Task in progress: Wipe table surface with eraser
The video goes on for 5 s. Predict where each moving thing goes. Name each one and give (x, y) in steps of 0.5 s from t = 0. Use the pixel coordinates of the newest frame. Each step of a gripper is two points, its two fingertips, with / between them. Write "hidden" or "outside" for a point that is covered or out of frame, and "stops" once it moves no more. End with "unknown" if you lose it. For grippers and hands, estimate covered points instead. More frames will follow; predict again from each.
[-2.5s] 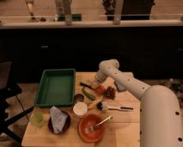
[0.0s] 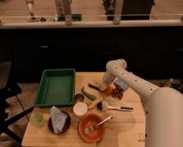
black eraser: (96, 87) (96, 87) (97, 87) (96, 87) (96, 85) (99, 83) (95, 83) (92, 84) (94, 85) (97, 83) (94, 82)
robot's right gripper: (102, 87)/(103, 86) (103, 86)/(103, 86) (103, 86)/(103, 85) (102, 86)/(102, 85) (101, 83)/(102, 82) (105, 81)/(105, 80) (103, 79)/(103, 78) (96, 80)/(95, 79) (100, 82)/(100, 81) (104, 79)/(104, 78) (99, 78)/(99, 78)

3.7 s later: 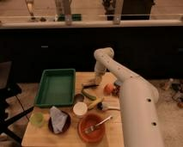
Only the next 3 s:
black eraser: (91, 86) (97, 84) (96, 82) (93, 84) (94, 84) (98, 83) (94, 81)
robot's right gripper: (96, 81)/(96, 80) (102, 80)/(102, 79) (103, 78)/(103, 77) (98, 80)/(98, 79) (99, 81)/(99, 80) (104, 79)/(104, 78) (100, 77)/(100, 76)

